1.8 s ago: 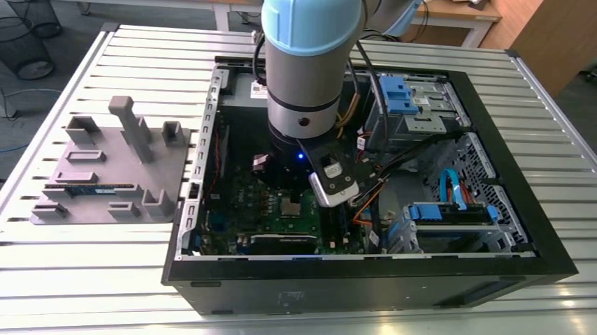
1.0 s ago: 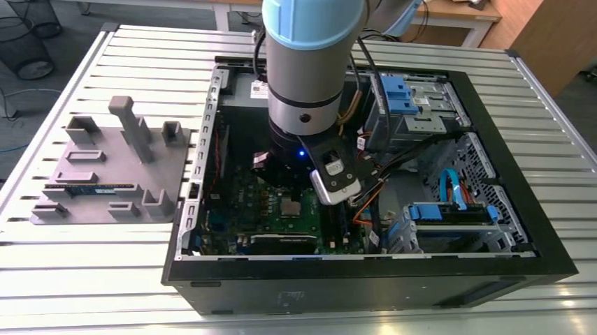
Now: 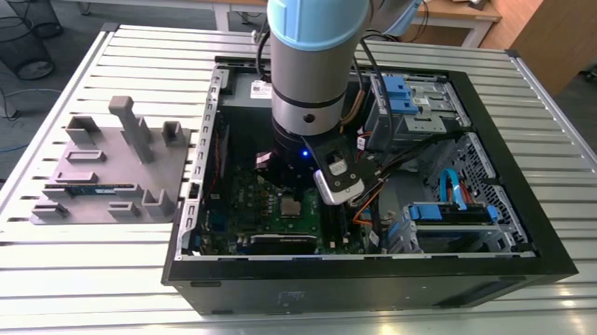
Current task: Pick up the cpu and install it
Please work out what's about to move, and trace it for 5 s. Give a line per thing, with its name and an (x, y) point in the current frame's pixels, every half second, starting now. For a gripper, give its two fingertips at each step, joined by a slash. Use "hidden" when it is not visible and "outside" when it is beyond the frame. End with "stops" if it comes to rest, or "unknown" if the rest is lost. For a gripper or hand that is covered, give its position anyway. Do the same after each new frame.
gripper: (303, 199)/(302, 199) (303, 199)/(303, 199) (304, 199)/(304, 199) (307, 199)/(306, 199) (308, 198)/(308, 198) (308, 198)/(308, 198) (308, 197)/(308, 197) (310, 197)/(310, 197) (312, 197)/(312, 197) (312, 195)/(312, 195) (312, 192)/(312, 192)

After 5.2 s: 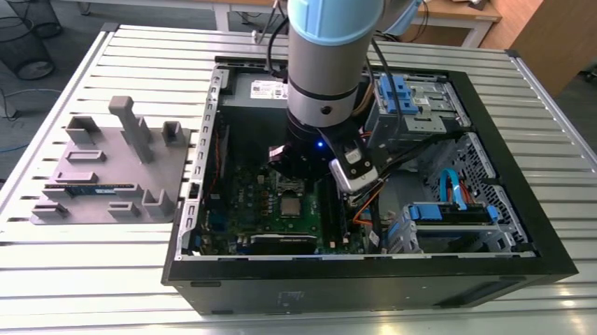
gripper: (312, 190)/(312, 190) (312, 186)/(311, 186) (313, 183)/(312, 183) (314, 182)/(314, 182) stops

